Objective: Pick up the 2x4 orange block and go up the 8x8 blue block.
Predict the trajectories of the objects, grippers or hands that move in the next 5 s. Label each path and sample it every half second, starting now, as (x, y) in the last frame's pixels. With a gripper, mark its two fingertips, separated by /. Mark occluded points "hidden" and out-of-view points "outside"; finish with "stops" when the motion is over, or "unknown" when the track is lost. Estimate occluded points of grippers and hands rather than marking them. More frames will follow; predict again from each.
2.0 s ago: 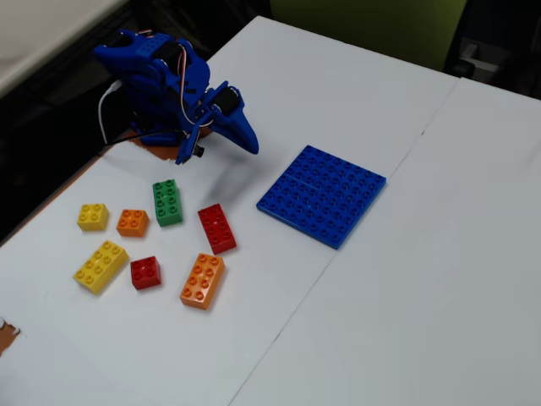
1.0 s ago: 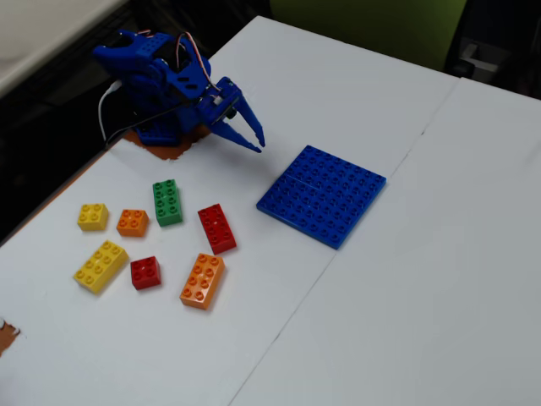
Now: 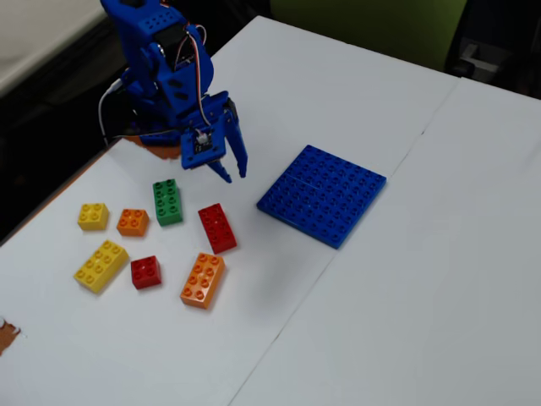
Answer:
orange 2x4 block: (203, 281) (203, 281) (203, 281) (203, 281) (203, 281) (201, 280) (199, 250) (229, 188) (280, 117) (319, 99) (328, 136)
gripper: (232, 185)/(241, 182) (208, 219)/(235, 213) (201, 255)/(241, 257) (175, 266)/(215, 274) (183, 279)/(216, 286) (191, 281)/(213, 285) (192, 271)/(211, 272) (180, 166)/(203, 159) (249, 77)/(269, 62) (311, 115)/(329, 102) (321, 147)/(335, 133)

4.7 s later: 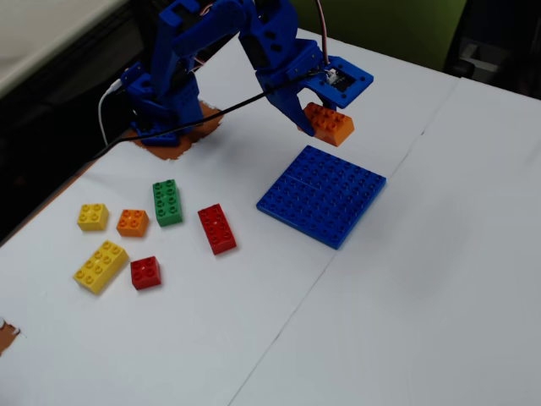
orange 2x4 block: (326, 124) (330, 144) (319, 149) stops
gripper: (315, 134)/(331, 121) (321, 156)/(335, 142) (309, 160)/(324, 147) stops

